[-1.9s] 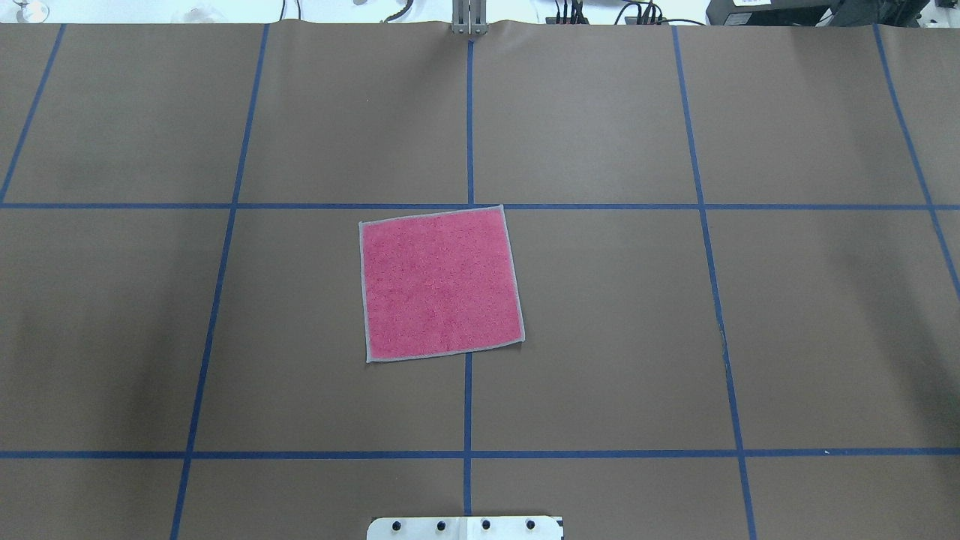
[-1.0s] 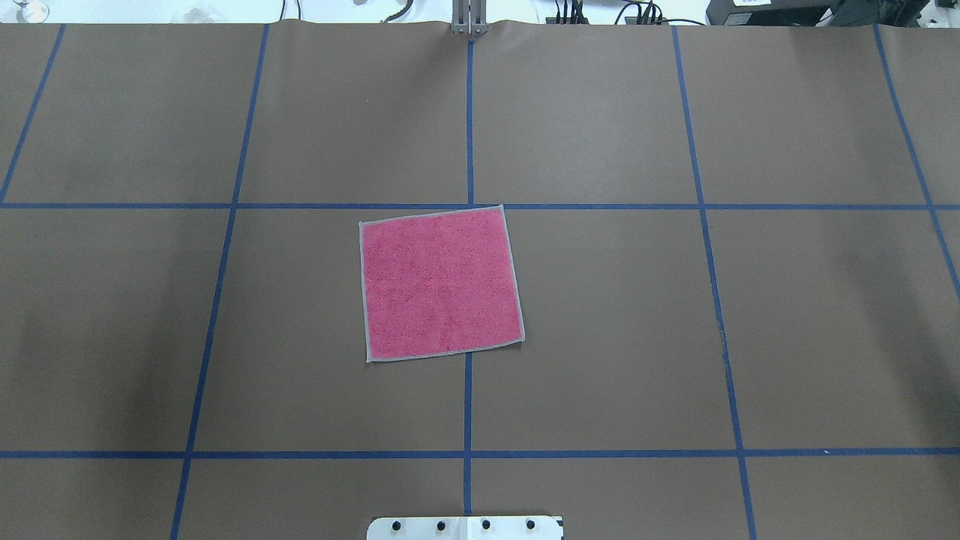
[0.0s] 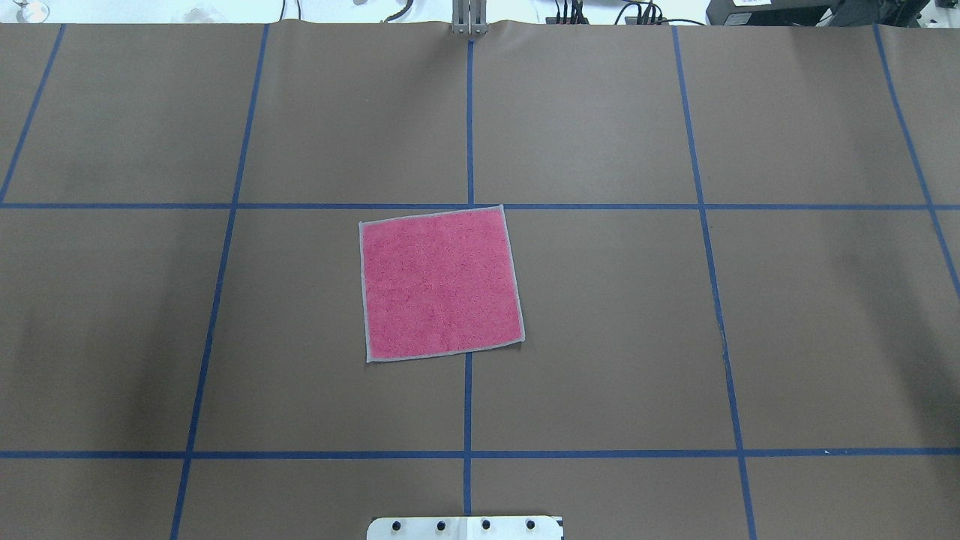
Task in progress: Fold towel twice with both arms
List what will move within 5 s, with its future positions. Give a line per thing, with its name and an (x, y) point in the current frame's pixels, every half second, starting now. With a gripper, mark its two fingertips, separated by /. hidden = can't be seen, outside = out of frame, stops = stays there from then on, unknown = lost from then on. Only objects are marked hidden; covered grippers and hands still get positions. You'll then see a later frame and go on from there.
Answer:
robot's right gripper: outside outside (940, 244)/outside (799, 244)/(849, 252) (638, 259)/(687, 280) (522, 300)/(571, 327) (498, 324)/(544, 351) (498, 333)/(541, 358) (497, 334)/(535, 356) (504, 337)/(527, 350) (506, 336)/(527, 348)

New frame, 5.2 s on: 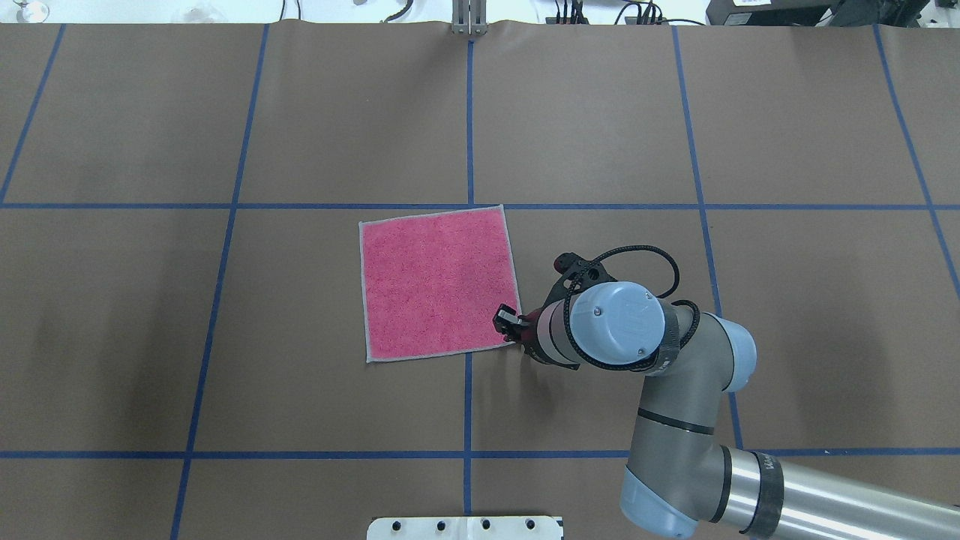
pink and grey towel: (441, 283) (441, 283) (442, 284) (452, 294) (461, 303) (464, 308) (465, 309) (468, 312) (472, 318) stops
robot's left gripper: outside outside outside (9, 204)/(62, 186) (159, 243)/(212, 216) (300, 303)/(348, 268) (353, 359)/(389, 330) (365, 389)/(400, 364) (373, 399)/(404, 377) (381, 397)/(410, 377) (384, 396)/(408, 379)
robot's right gripper: (508, 336)/(527, 347) (515, 339)/(523, 344) (521, 340)/(521, 340) (534, 340)/(534, 340) (534, 364)/(534, 364) (538, 371)/(538, 371) (540, 374)/(540, 374) (546, 377)/(546, 377) (546, 385)/(546, 385) stops

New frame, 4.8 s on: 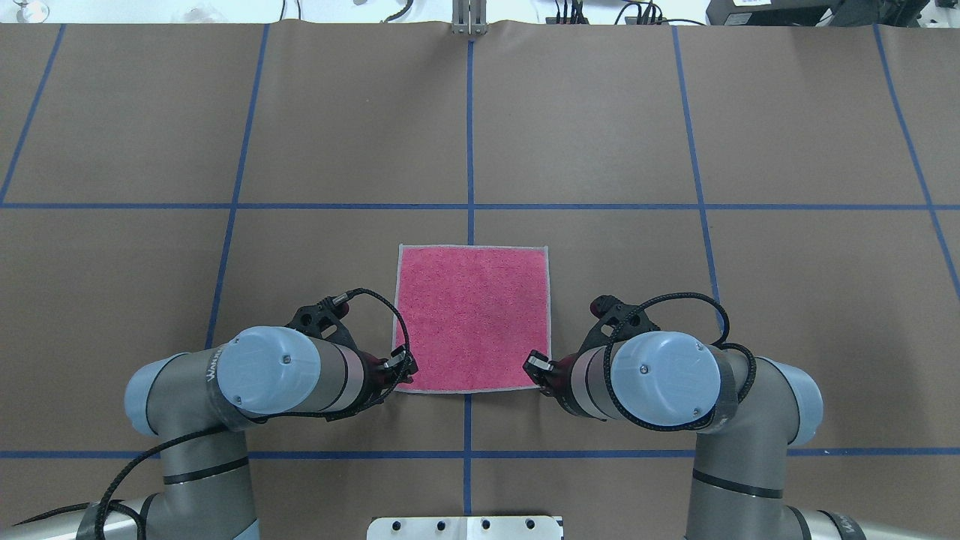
pink and grey towel: (473, 320) (473, 320) (473, 320) (475, 321) (478, 322) (478, 321) (477, 300) (478, 293) (475, 287) stops
robot's left gripper: (383, 396)/(409, 378) (389, 395)/(405, 384) (394, 393)/(401, 388) (400, 387)/(400, 387) (410, 386)/(410, 386) (409, 376)/(409, 376) (404, 323)/(404, 323) (415, 288)/(415, 288) (398, 272)/(398, 272) (405, 261)/(405, 261) (414, 252)/(414, 252)
robot's right gripper: (546, 388)/(546, 388) (546, 387)/(546, 387) (546, 386)/(546, 386) (550, 386)/(550, 386) (553, 388)/(553, 388) (555, 383)/(555, 383) (559, 347)/(559, 347) (553, 303)/(553, 303) (549, 280)/(549, 280) (547, 268)/(547, 268) (548, 262)/(548, 262)

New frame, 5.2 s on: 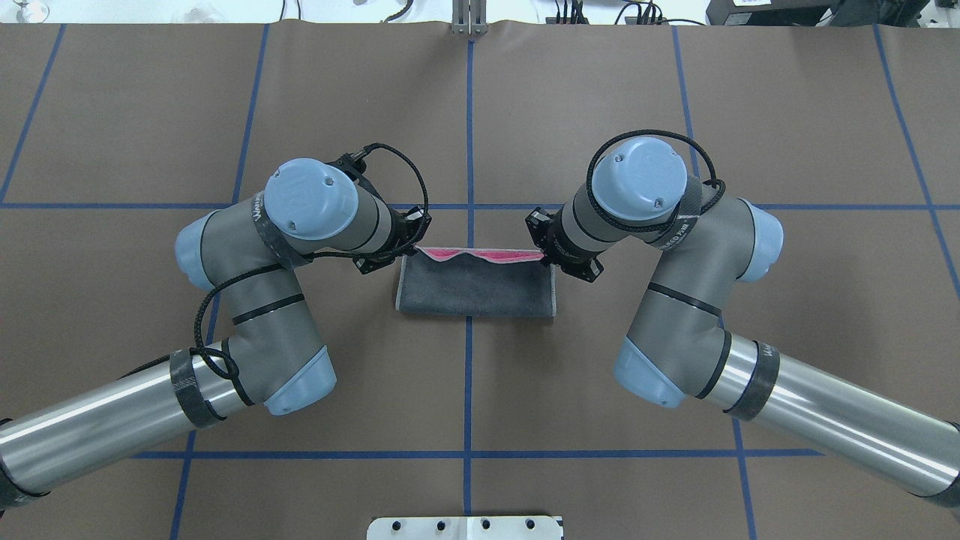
pink and grey towel: (475, 282) (475, 279) (475, 279) (475, 279) (475, 279) (475, 279) (475, 279) (475, 279) (474, 280) (471, 292) (471, 322)
robot's left gripper: (412, 249)/(412, 249) (404, 249)/(414, 241) (386, 259)/(425, 227) (384, 254)/(426, 219) stops
robot's right gripper: (547, 261)/(547, 261) (546, 257)/(546, 257) (535, 243)/(551, 258) (526, 233)/(563, 274) (531, 265)/(555, 313) (533, 288)/(549, 323) (536, 294)/(550, 324) (540, 303)/(546, 317) (540, 308)/(540, 308) (535, 322)/(535, 323) (514, 378)/(515, 378)

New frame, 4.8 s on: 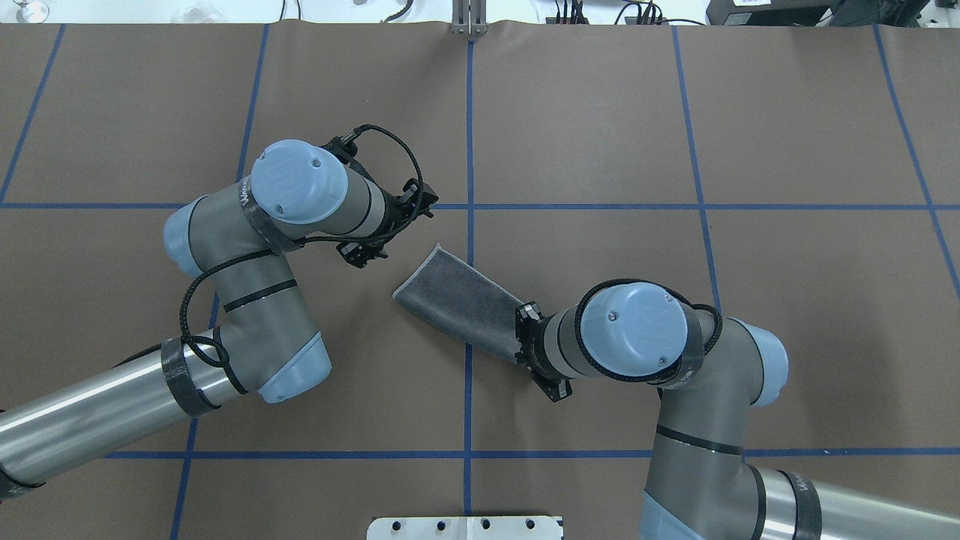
pink and grey towel: (468, 307) (475, 338) (477, 343) (477, 343) (477, 343) (477, 343) (477, 343) (477, 334) (473, 310) (467, 284) (465, 279)
robot's left gripper: (386, 251)/(427, 214) (386, 252)/(427, 215) (388, 263)/(430, 227) (389, 295)/(423, 268) (397, 311)/(425, 290) (402, 313)/(418, 301) (411, 307)/(412, 306) (417, 286)/(418, 285) (431, 242)/(432, 241) (446, 205)/(448, 203) (438, 185)/(455, 173)
robot's right gripper: (523, 353)/(523, 354) (508, 395)/(509, 396) (495, 370)/(512, 407) (512, 300)/(536, 359) (517, 289)/(542, 346) (517, 289)/(542, 346) (516, 289)/(542, 346) (519, 283)/(544, 340) (528, 270)/(552, 328) (534, 263)/(558, 321) (536, 256)/(560, 314)

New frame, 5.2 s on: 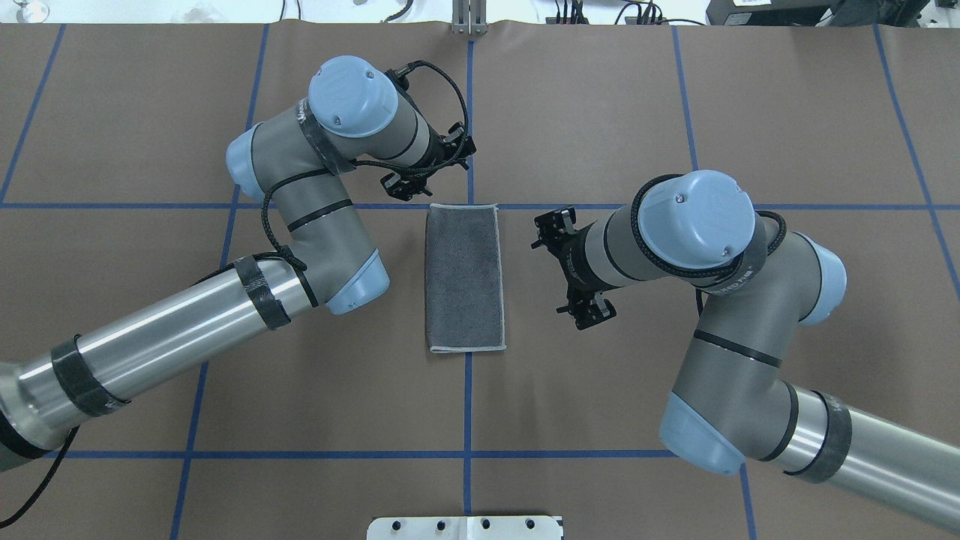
pink and grey towel: (465, 279) (465, 279) (465, 279) (465, 279) (465, 279) (465, 279) (466, 279) (466, 279) (465, 262) (464, 243) (468, 219)
robot's left gripper: (432, 189)/(462, 168) (409, 235)/(443, 203) (399, 318)/(427, 287) (414, 358)/(437, 334) (422, 362)/(442, 342) (432, 354)/(439, 347) (439, 346)/(439, 345) (445, 343)/(445, 343) (448, 298)/(449, 297) (455, 217)/(455, 216) (470, 173)/(470, 172)
robot's right gripper: (538, 249)/(561, 307) (546, 220)/(570, 279) (560, 219)/(593, 271) (570, 222)/(607, 270) (572, 223)/(610, 271) (573, 224)/(610, 271) (572, 224)/(610, 271) (574, 220)/(612, 268) (590, 210)/(628, 257) (605, 201)/(642, 247) (610, 196)/(647, 242)

